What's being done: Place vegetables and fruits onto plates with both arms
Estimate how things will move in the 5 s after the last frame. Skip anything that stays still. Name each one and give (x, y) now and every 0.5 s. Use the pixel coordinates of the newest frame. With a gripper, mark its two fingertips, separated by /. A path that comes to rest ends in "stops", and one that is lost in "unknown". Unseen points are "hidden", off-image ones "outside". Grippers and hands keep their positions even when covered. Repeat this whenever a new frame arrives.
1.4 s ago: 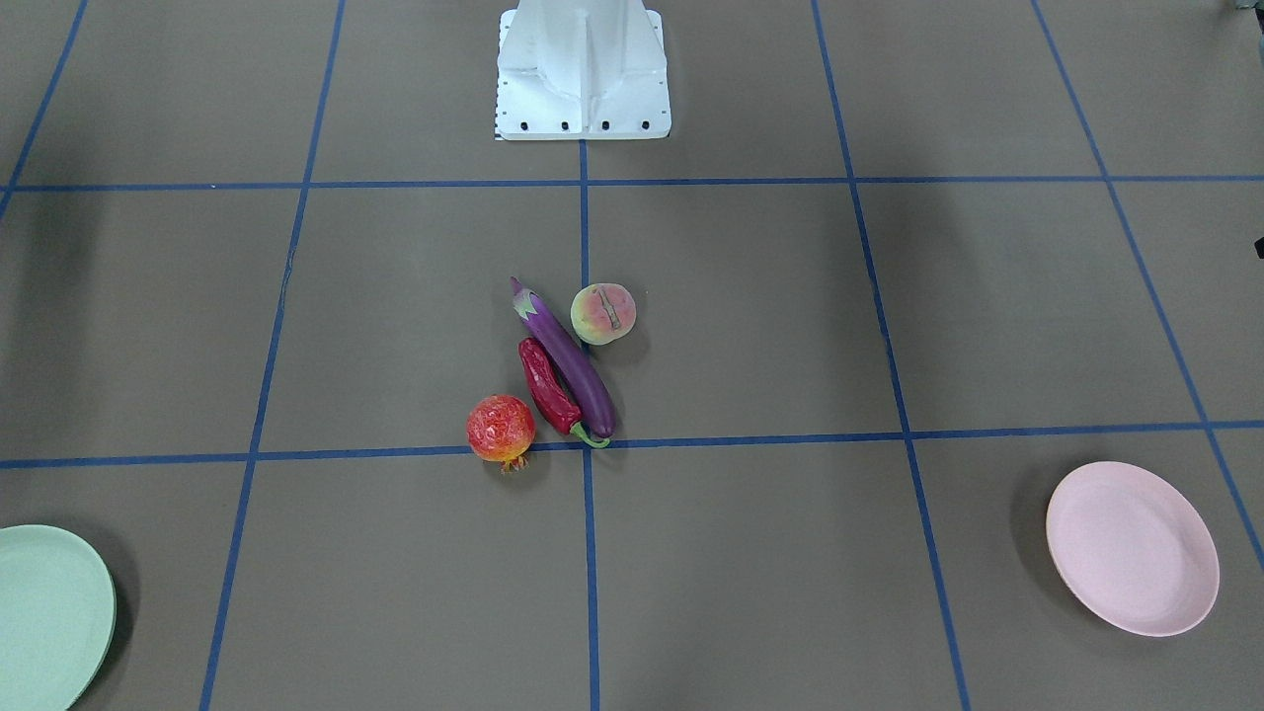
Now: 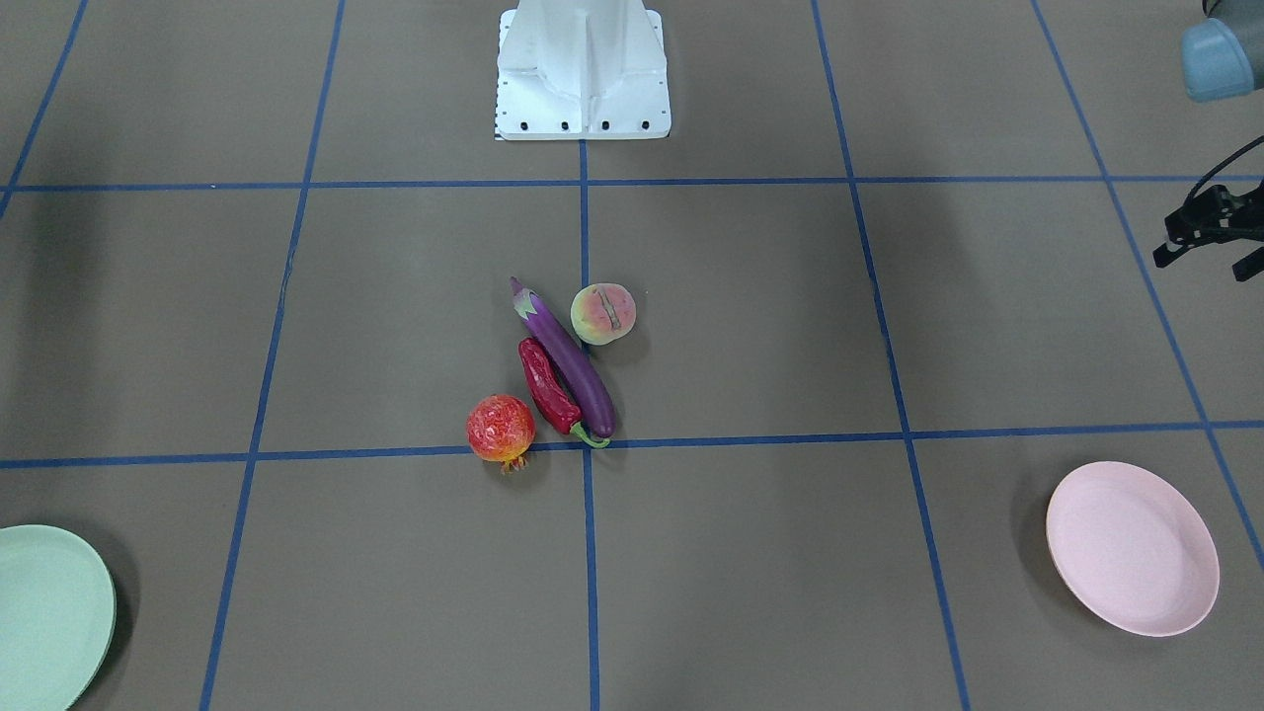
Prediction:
red chili pepper: (553, 393) (553, 393) (553, 393) (553, 393) (553, 393) (553, 393) (553, 393) (553, 393) (550, 394) (538, 397) (526, 400)
red pomegranate: (502, 429) (502, 429) (502, 429) (502, 429) (502, 429) (502, 429) (502, 429) (502, 429) (496, 433) (470, 454) (445, 475)
robot's left gripper: (1233, 277)/(1160, 263) (1089, 299)/(1021, 294) (869, 323)/(801, 325) (716, 359)/(644, 362) (640, 380)/(566, 373) (623, 391)/(552, 382) (620, 396)/(552, 397) (622, 392)/(562, 398) (616, 389)/(565, 397) (615, 390)/(567, 398) (597, 393)/(568, 397)

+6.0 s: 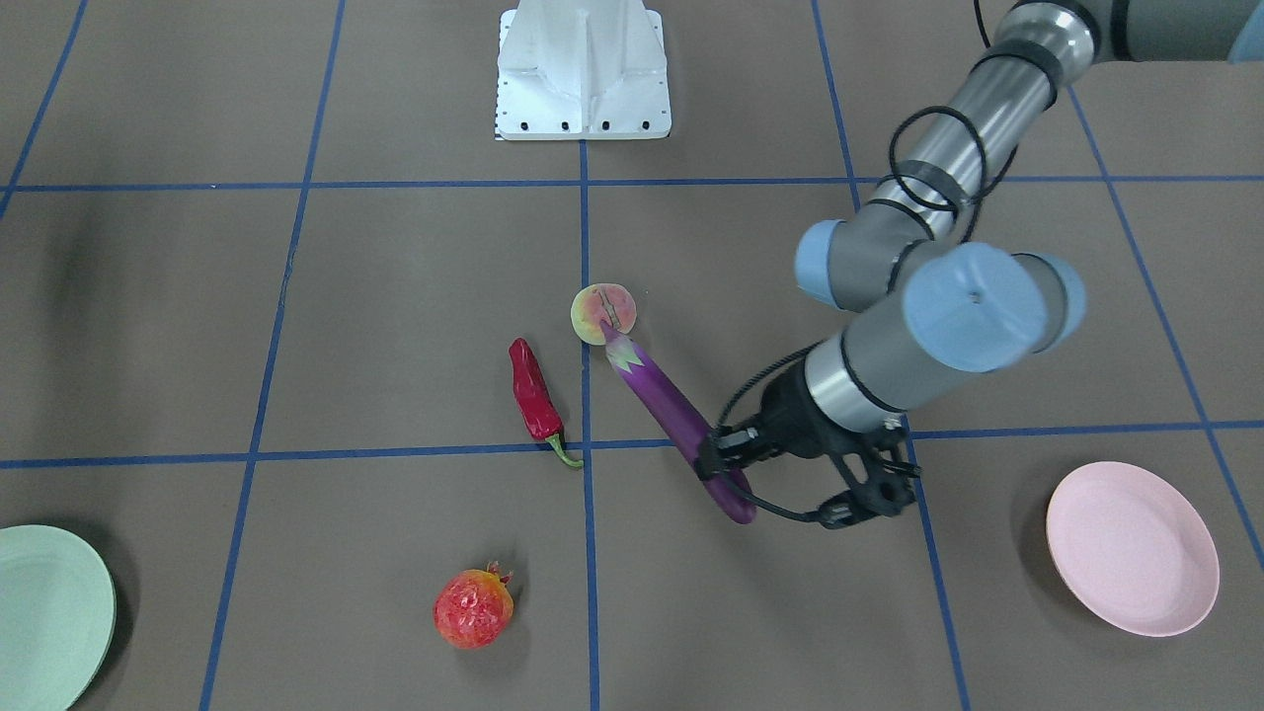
purple eggplant: (677, 423) (872, 459) (1067, 494) (1157, 513) stops
red pomegranate: (474, 608) (490, 608) (506, 608) stops
robot's left gripper: (714, 459)/(685, 465) (1052, 541)/(1026, 548) (1203, 546)/(1175, 554) (1220, 553)/(1186, 564) (1205, 532)/(1138, 556) (1068, 405)/(1011, 421) (994, 350)/(936, 363) (980, 343)/(921, 356) (967, 321)/(906, 338) stops
robot's right gripper: outside (35, 355)/outside (65, 357)/outside (109, 372)/(27, 385) (208, 394)/(127, 401) (350, 480)/(266, 479) (444, 554)/(361, 544) (527, 605)/(443, 592) (535, 619)/(452, 611) (533, 622)/(451, 616) (545, 615)/(464, 611)

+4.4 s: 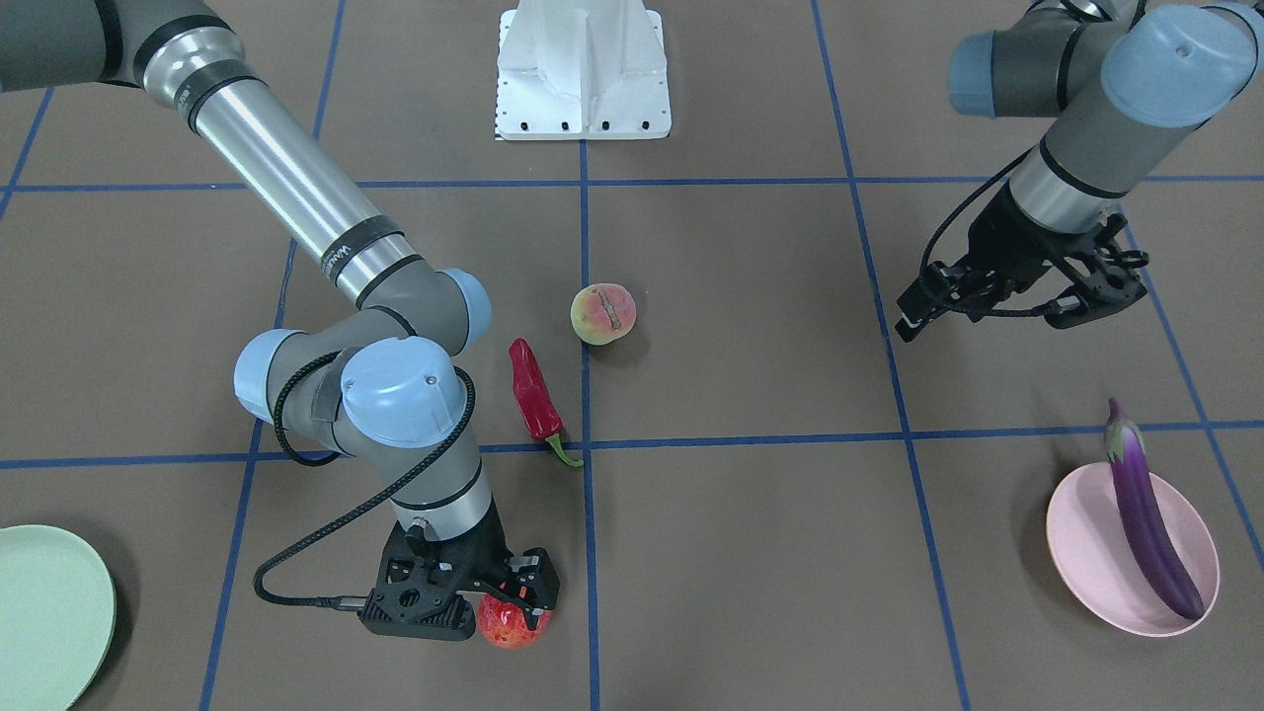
red pomegranate: (512, 612) (512, 613) (511, 615) (506, 618) (360, 633) (182, 650) (58, 656) (36, 639) (14, 622) (4, 605) (3, 588)
robot's right gripper: (531, 623)/(448, 616) (544, 616)/(463, 612) (545, 613)/(469, 610) (538, 616)/(475, 615) (499, 632)/(432, 632) (278, 650)/(204, 653) (55, 666)/outside (12, 652)/outside (22, 639)/outside (45, 587)/outside (123, 502)/(40, 495)

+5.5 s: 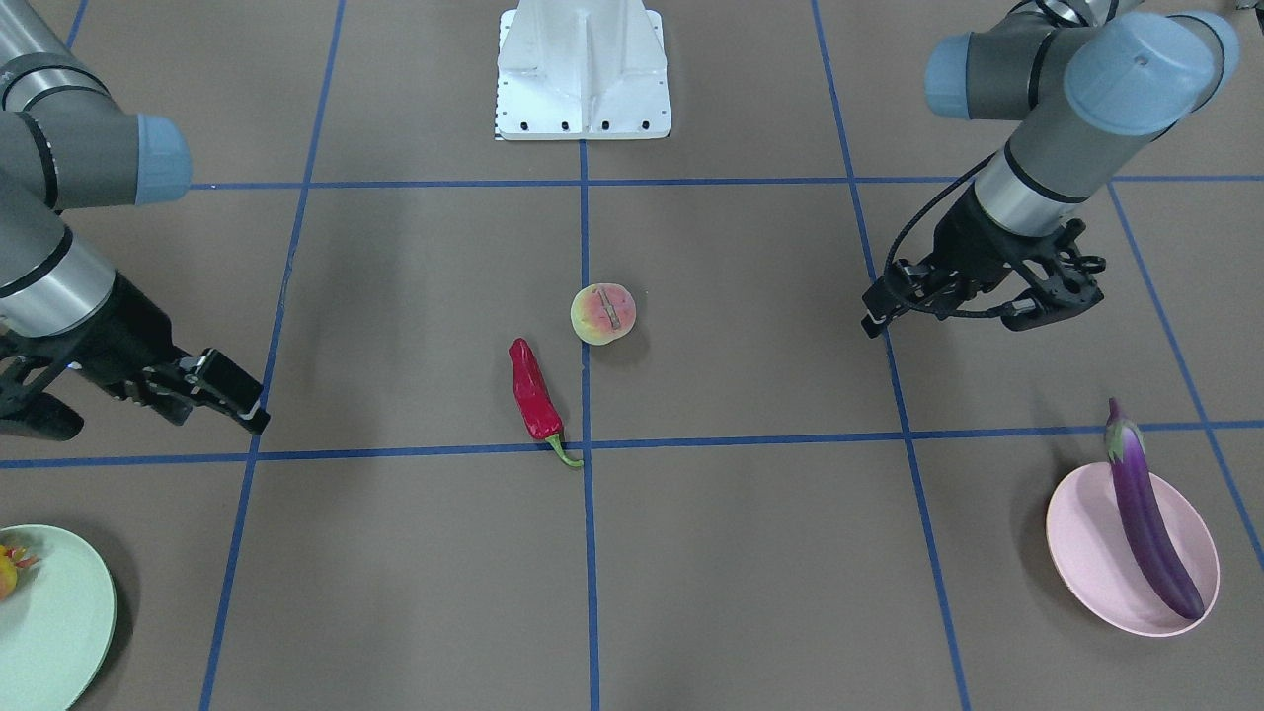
red chili pepper: (535, 399) (535, 399) (535, 399) (535, 399) (535, 399) (537, 405) (540, 419) (641, 461) (796, 494) (949, 509) (1103, 524)
robot's left gripper: (928, 316)/(865, 331) (774, 325)/(709, 344) (640, 359)/(571, 379) (586, 379)/(517, 396) (569, 387)/(501, 403) (559, 388)/(511, 399) (541, 398)/(518, 403) (605, 448)/(580, 453) (862, 509)/(839, 514) (1069, 518)/(1045, 523) (1130, 516)/(1105, 520)
robot's right gripper: (262, 427)/(190, 419) (293, 374)/(225, 367) (269, 356)/(203, 350) (248, 358)/(182, 351) (241, 364)/(175, 355) (238, 366)/(172, 357) (241, 367)/(175, 358) (258, 367)/(191, 360) (295, 361)/(226, 356) (310, 356)/(241, 352) (321, 353)/(252, 350)

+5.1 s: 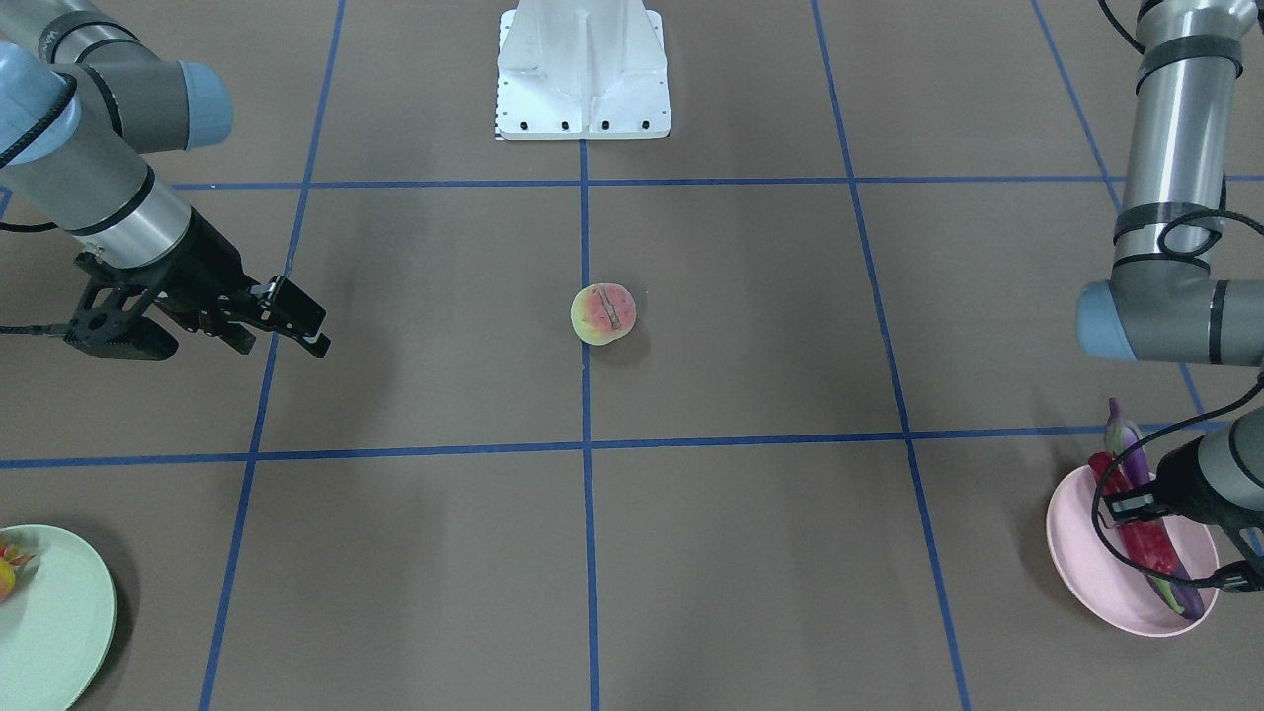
red chili pepper: (1142, 527) (1103, 540) (1086, 545) stops
robot's left gripper: (1134, 515)/(1105, 521) (1155, 513)/(1081, 524) (1144, 512)/(1068, 524) (1122, 504)/(1049, 520) (1106, 498)/(1034, 516) (1096, 496)/(1024, 513) (1085, 492)/(1014, 511) (1075, 490)/(1004, 508) (1067, 486)/(996, 505) (1054, 479)/(985, 498) (1044, 472)/(976, 491)
robot's right gripper: (325, 352)/(256, 349) (398, 329)/(333, 323) (507, 294)/(447, 279) (574, 294)/(518, 264) (618, 326)/(570, 285) (620, 330)/(574, 287) (624, 327)/(579, 284) (625, 329)/(580, 286) (623, 332)/(578, 289) (625, 331)/(580, 288) (624, 331)/(589, 297)

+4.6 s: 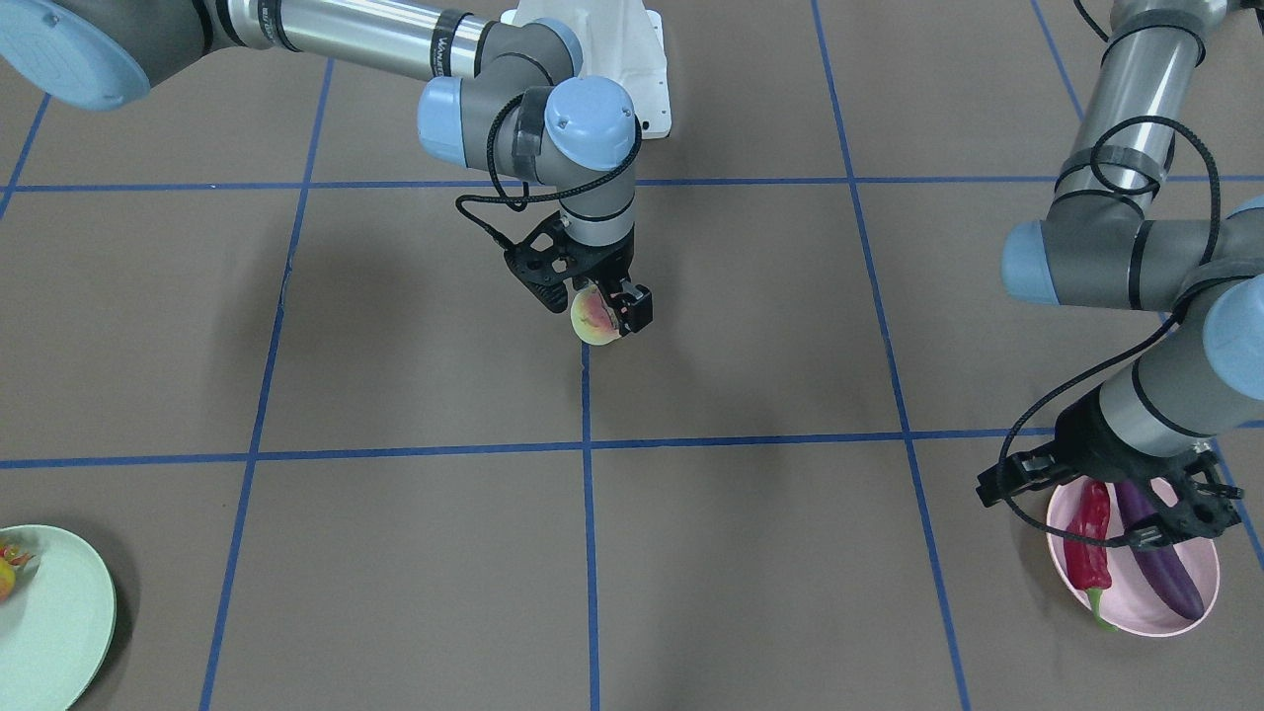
yellow-pink peach: (602, 312) (602, 321) (602, 331) (444, 417) (274, 508) (176, 552) (78, 596) (8, 628) stops
robot's left gripper: (1053, 478)/(984, 497) (1042, 470)/(974, 489) (1036, 468)/(968, 487) (1024, 463)/(956, 482) (990, 450)/(923, 470) (972, 444)/(906, 464) (964, 443)/(897, 463) (964, 439)/(896, 456) (1049, 373)/(976, 369) (1162, 285)/(1086, 274) (1224, 242)/(1152, 230)
robot's right gripper: (625, 331)/(582, 289) (625, 330)/(590, 297) (624, 341)/(588, 307) (522, 412)/(480, 373) (297, 523)/(247, 481) (103, 624)/(54, 581) (24, 638)/outside (37, 628)/outside (34, 516)/outside (18, 350)/outside outside

